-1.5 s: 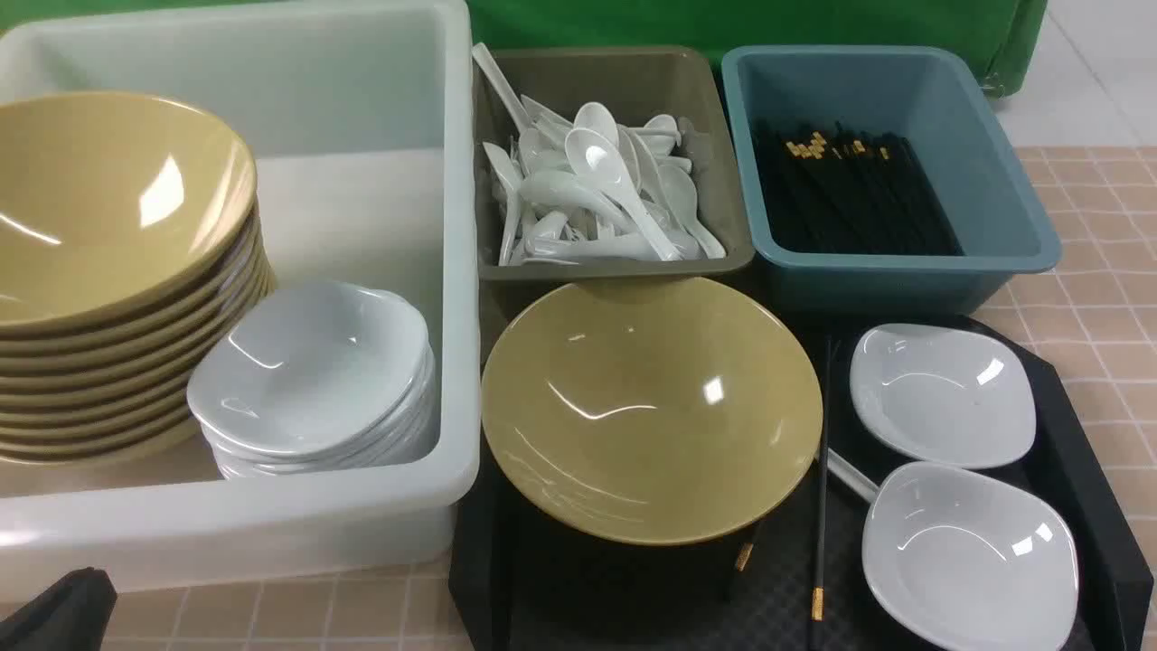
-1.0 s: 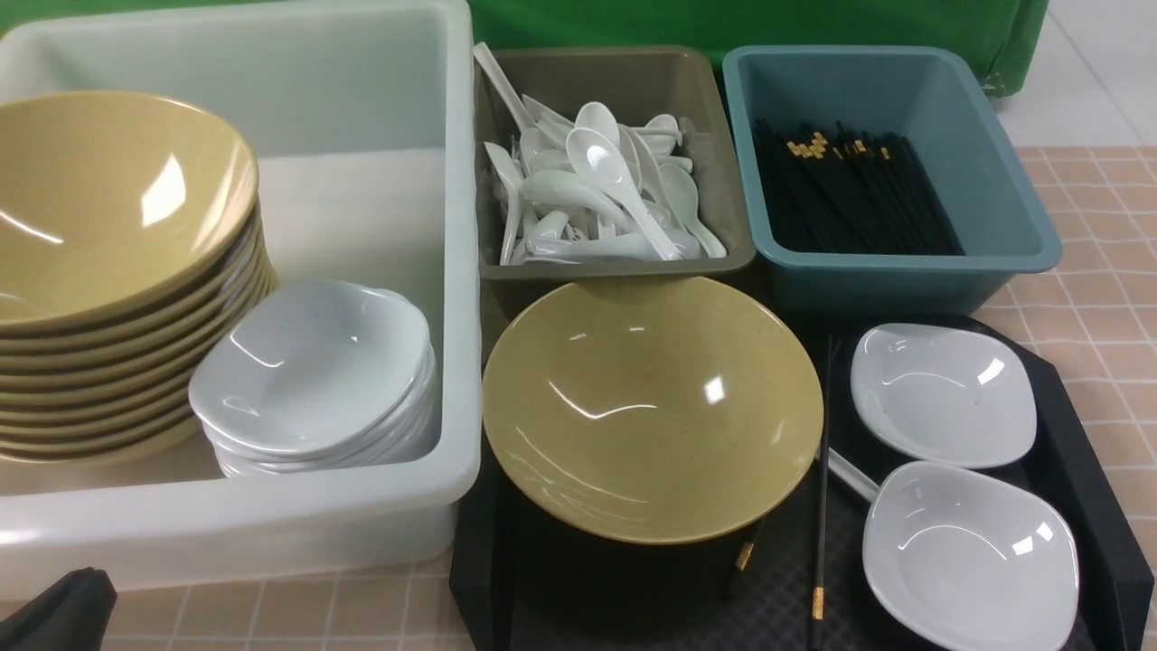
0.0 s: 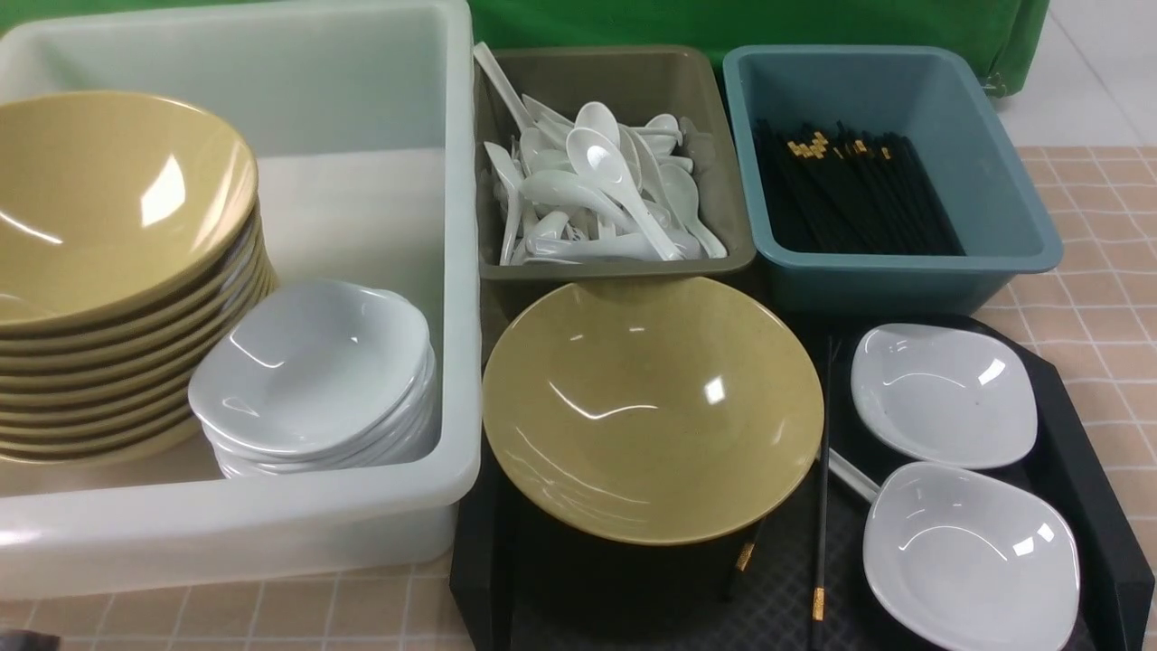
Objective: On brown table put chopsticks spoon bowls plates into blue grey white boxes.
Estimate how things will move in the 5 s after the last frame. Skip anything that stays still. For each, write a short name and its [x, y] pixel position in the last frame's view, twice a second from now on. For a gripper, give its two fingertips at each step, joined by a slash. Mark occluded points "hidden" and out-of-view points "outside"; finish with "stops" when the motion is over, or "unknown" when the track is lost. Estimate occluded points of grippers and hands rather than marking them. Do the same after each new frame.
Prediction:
large yellow bowl: [651, 409] [651, 409] [651, 409] [651, 409] [651, 410] [659, 421] [672, 433] [685, 441] [696, 440] [710, 433] [637, 174]
black chopstick with gold band: [779, 467] [779, 467] [779, 467] [779, 467] [779, 467] [779, 467] [779, 467] hidden hidden hidden [799, 483]
robot's left gripper: outside outside outside [558, 334]/[558, 334] [691, 437]/[691, 437] [868, 464]/[869, 465] [763, 451]/[766, 454] [738, 367]/[770, 413] [561, 339]/[610, 375] [627, 388]/[635, 394] outside
robot's right gripper: outside outside outside outside [1151, 513]/[1155, 511] [1151, 512]/[1155, 509] [1151, 509]/outside [1152, 506]/outside [1152, 506]/outside [1152, 506]/outside [1138, 511]/[1146, 508]

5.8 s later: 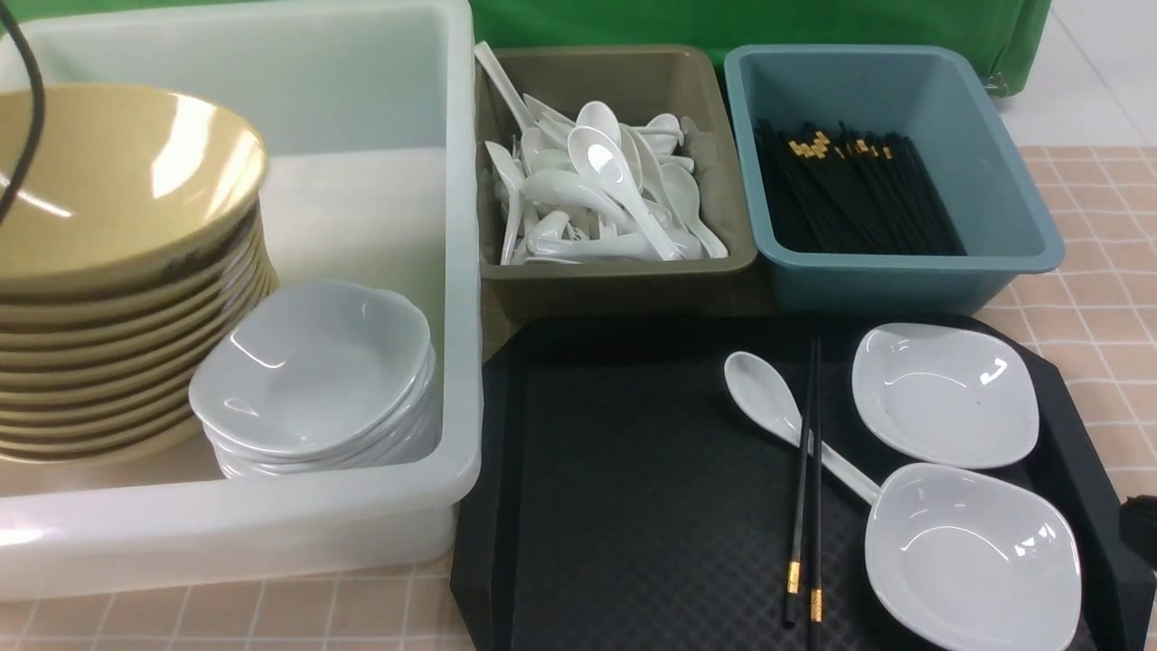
small white dish: [971, 557] [971, 557] [965, 557] [899, 444] [558, 324] [324, 338] [303, 365] stops
small white dish: [944, 394] [944, 394] [944, 394] [944, 394] [944, 394] [944, 394] [944, 394] [926, 417] [911, 433] [872, 391] [652, 331]
black chopstick with gold band: [799, 483] [799, 483] [798, 483] [793, 482] [790, 481] [790, 481] [790, 481] [790, 481] [790, 481] [776, 480] [757, 479]
robot's left gripper: outside outside [30, 475]/[30, 475] [22, 439]/[22, 439] [22, 438]/[22, 438] [32, 454]/[32, 454] [34, 448]/[34, 448] [24, 444]/[25, 444] stops
robot's right gripper: [1127, 524]/[1134, 520] [1063, 582]/[1089, 569] [1009, 533]/[1071, 504] [1001, 509]/[1015, 503] [590, 227]/[599, 224] [437, 255]/[480, 244] [902, 371]/[917, 364] [869, 460]/[872, 458] [979, 402]/[1020, 395] [959, 416]/[978, 414] [661, 239]/[671, 236]

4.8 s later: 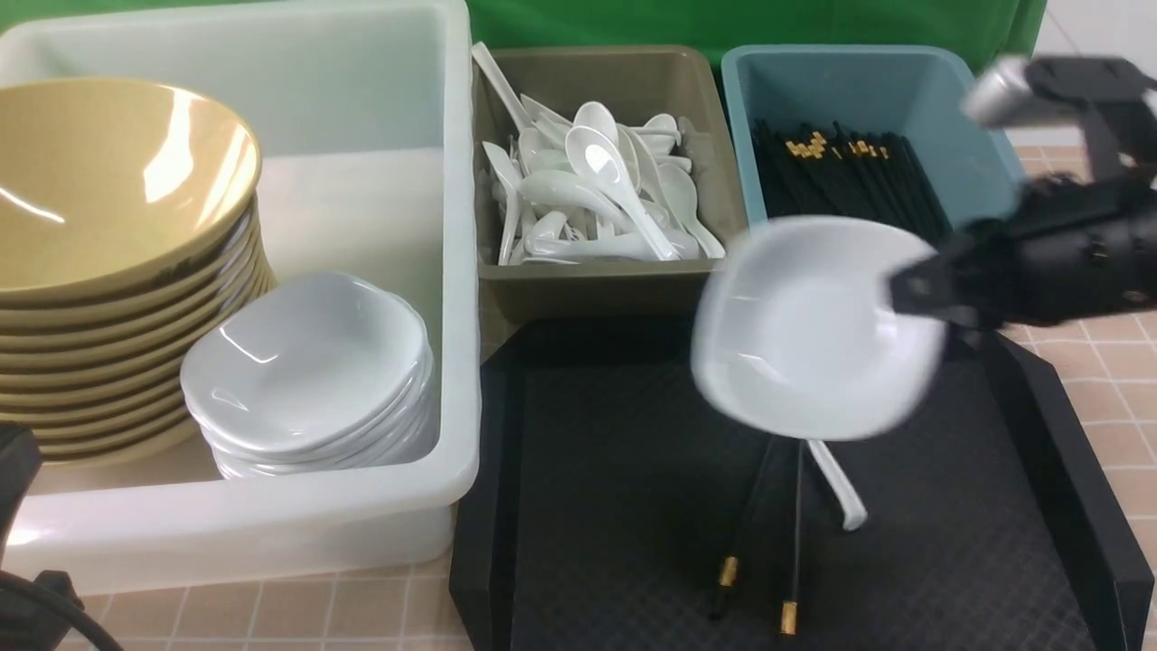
small white dish: [819, 327] [402, 336] [304, 353] stops
white soup spoon: [788, 430] [812, 417] [817, 414] [817, 414] [838, 413] [877, 421] [872, 450] [861, 439] [843, 430] [838, 446] [846, 436]
black chopstick with gold band: [756, 479] [760, 478] [761, 477] [761, 477] [774, 477] [798, 482] [790, 503] [771, 499] [743, 496] [737, 511] [772, 532]
black chopstick with gold band: [797, 503] [793, 501] [792, 501] [792, 501] [806, 500] [832, 502] [821, 519] [790, 512] [748, 505] [759, 512] [810, 504]
robot's right gripper: [890, 294]/[900, 293] [398, 263]/[413, 257] [495, 237]/[553, 195] [880, 460]/[920, 422] [871, 476]/[885, 461] [923, 475]/[938, 458] [887, 487]/[940, 459] [776, 480]/[852, 490] [710, 467]/[765, 469] [727, 487]/[736, 484] [760, 471]/[769, 466]

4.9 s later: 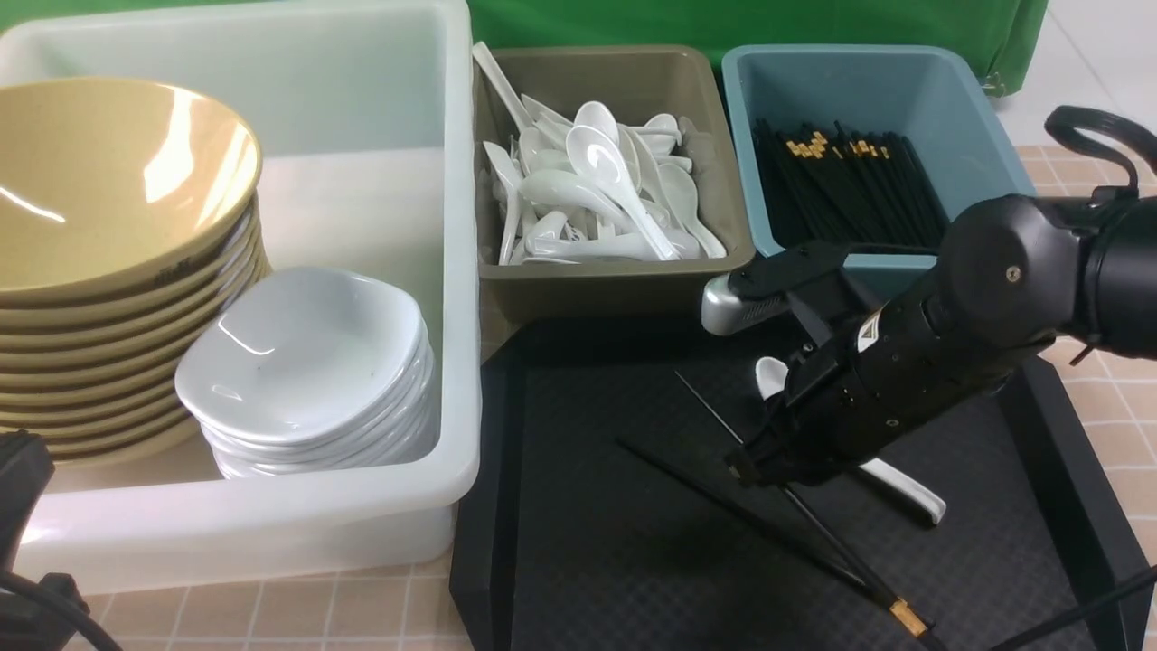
white soup spoon: [844, 438] [845, 436] [844, 436] [844, 436] [844, 436] [845, 436] [846, 436] [848, 436] [716, 266] [519, 184] [519, 163]
black chopstick with gold band: [772, 532] [772, 532] [772, 532] [777, 485] [802, 251] [826, 75] [842, 131] [859, 188] stops
black chopstick with gold band: [806, 512] [835, 383] [867, 232] [882, 192] [882, 192] [882, 192] [882, 192] [882, 192] hidden [882, 192] [882, 192]
robot's right gripper: [757, 472]/[766, 467] outside [815, 114]/[864, 94] [821, 589]/[854, 544] [810, 572]/[816, 563] [873, 57]/[885, 50] [837, 304]/[890, 280] [776, 426]/[795, 414] [623, 50]/[635, 40] [630, 91]/[671, 55] [1012, 203]/[1018, 197]

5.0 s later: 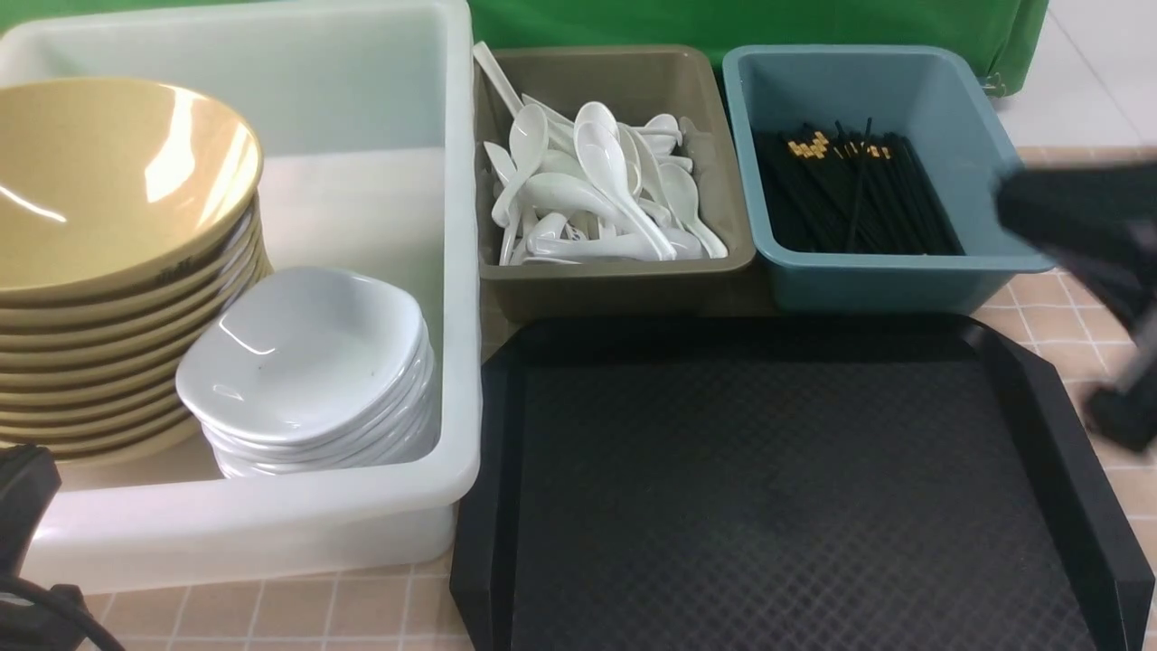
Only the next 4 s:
robot's left gripper: [38, 465]/[38, 465] [41, 472]/[41, 472] [56, 498]/[56, 498] [56, 499]/[57, 499] [57, 499]/[58, 499] [17, 525]/[17, 525] [116, 589]/[116, 590] stops
robot's right gripper: [1012, 203]/[1018, 197] outside outside outside stops

